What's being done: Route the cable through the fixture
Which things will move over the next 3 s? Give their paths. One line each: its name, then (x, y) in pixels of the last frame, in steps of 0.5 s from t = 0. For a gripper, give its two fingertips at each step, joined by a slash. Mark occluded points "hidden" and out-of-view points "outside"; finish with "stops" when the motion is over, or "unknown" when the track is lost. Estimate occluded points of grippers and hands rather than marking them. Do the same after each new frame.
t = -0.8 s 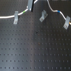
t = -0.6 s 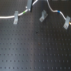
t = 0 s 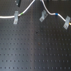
white cable with colored bands: (34, 1) (36, 1) (36, 1) (37, 1) (38, 1) (39, 1) (40, 2)
robot gripper: (41, 1)/(43, 1) (40, 4)/(42, 3) (40, 5)/(42, 4) (40, 5)/(42, 4) (40, 5)/(42, 5) (41, 6)/(43, 5) (42, 8)/(44, 7)

